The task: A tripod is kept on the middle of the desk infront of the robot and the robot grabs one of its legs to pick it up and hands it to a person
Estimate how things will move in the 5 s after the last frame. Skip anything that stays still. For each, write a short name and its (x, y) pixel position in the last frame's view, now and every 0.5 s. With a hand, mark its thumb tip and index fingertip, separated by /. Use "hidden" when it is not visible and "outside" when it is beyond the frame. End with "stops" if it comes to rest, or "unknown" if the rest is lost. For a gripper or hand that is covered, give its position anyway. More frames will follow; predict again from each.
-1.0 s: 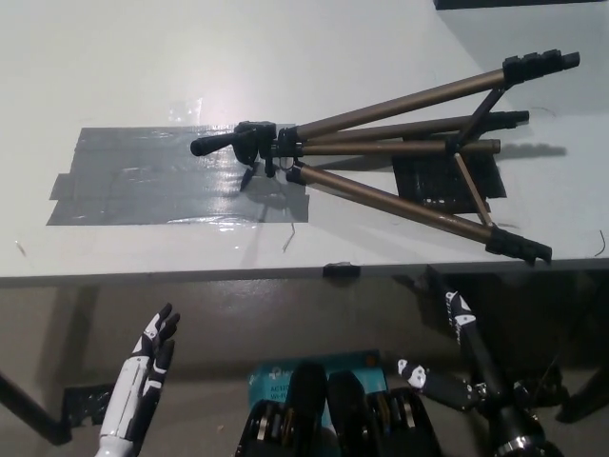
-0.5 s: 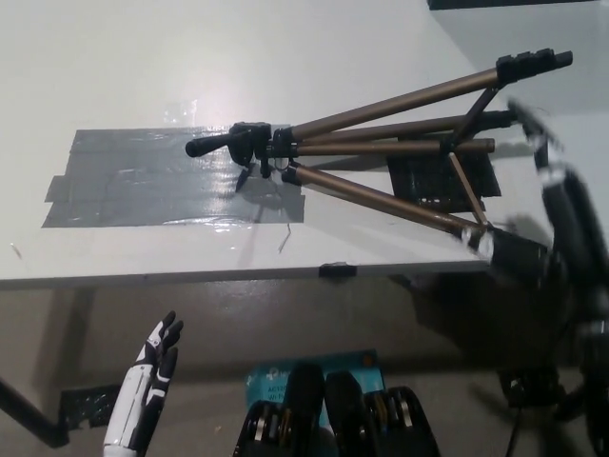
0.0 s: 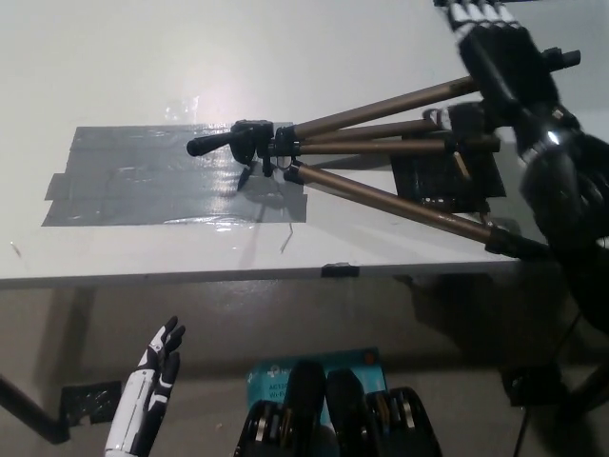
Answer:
bronze and black tripod: (396, 149) (396, 149) (399, 151) (403, 155) (390, 149) (380, 111) (350, 46) (346, 36) (333, 20) hidden hidden
left robot hand: (175, 353)/(175, 317) (175, 352)/(175, 315) (175, 351)/(175, 315) (176, 350)/(175, 314) (177, 341)/(177, 305) (177, 337)/(176, 301) (177, 328)/(177, 292) (182, 327)/(182, 290) (185, 331)/(185, 294) stops
right robot hand: (424, 115)/(439, 0) (400, 128)/(375, 32) (391, 133)/(370, 66) (391, 121)/(378, 70) (382, 114)/(361, 63) (376, 77)/(354, 29) (367, 17)/(337, 5) (365, 7)/(333, 0) (346, 36)/(323, 0) (351, 105)/(324, 12) (397, 196)/(387, 92)
human hand: outside outside outside outside outside outside (296, 11)/(304, 44) (306, 2)/(318, 18) (288, 0)/(300, 5) outside outside

